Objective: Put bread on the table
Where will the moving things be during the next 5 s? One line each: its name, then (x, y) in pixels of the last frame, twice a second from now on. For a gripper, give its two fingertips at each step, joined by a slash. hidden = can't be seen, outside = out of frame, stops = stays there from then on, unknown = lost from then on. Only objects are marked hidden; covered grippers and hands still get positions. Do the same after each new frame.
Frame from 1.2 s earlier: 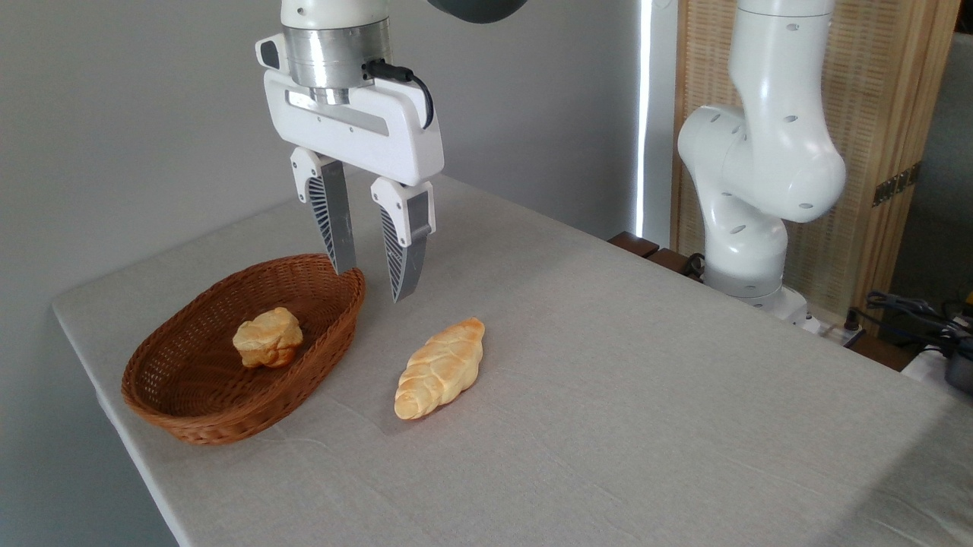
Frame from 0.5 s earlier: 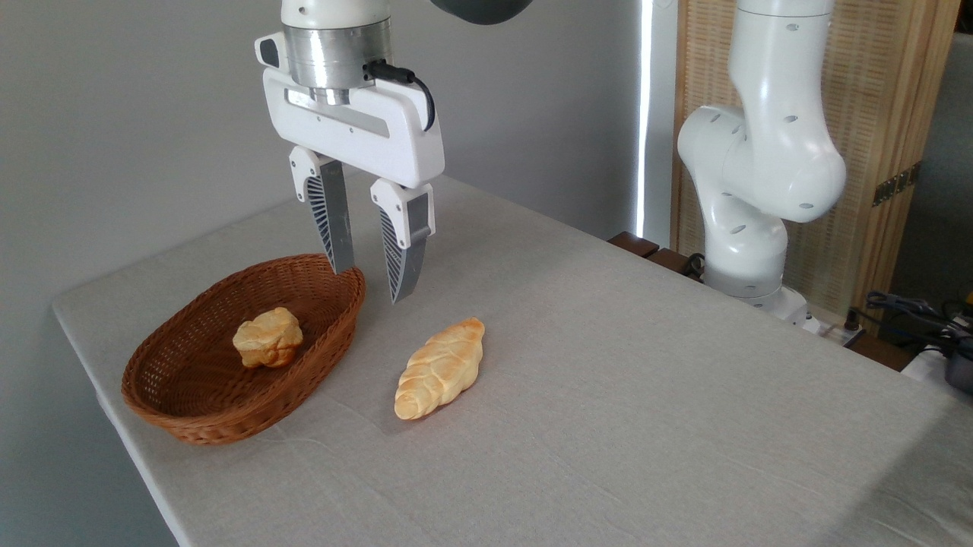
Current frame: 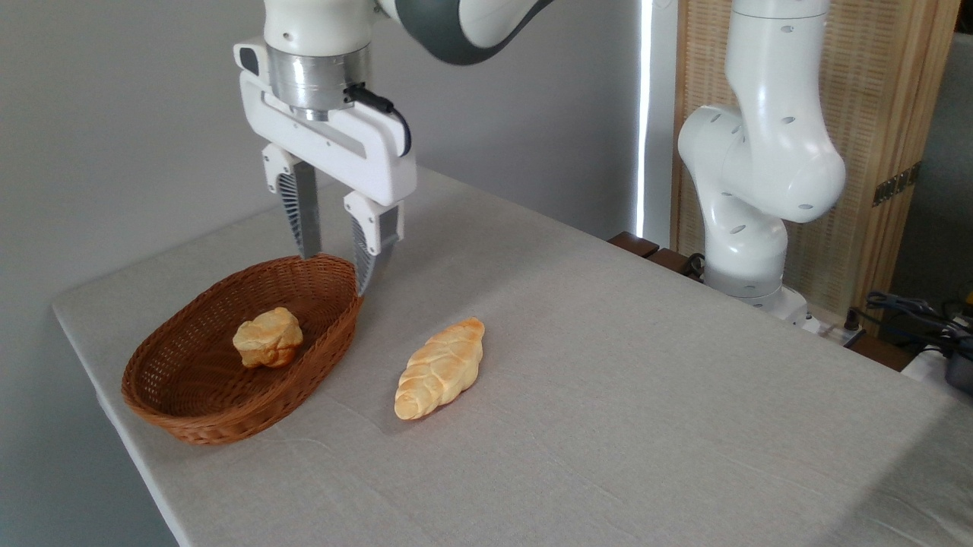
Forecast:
round bread roll: (268, 337) (268, 337) (268, 337) (269, 342) (275, 334) (273, 333) (271, 332) (257, 311) (280, 311) (368, 402) (385, 429)
robot gripper: (306, 260)/(362, 295) (243, 252)/(298, 284) (217, 293)/(272, 322) (227, 327)/(277, 356) (254, 328)/(295, 360) (253, 324)/(287, 354) (253, 319)/(280, 349) (239, 297)/(264, 325) (257, 299)/(290, 325) (343, 379)/(375, 402) (352, 373)/(392, 398)

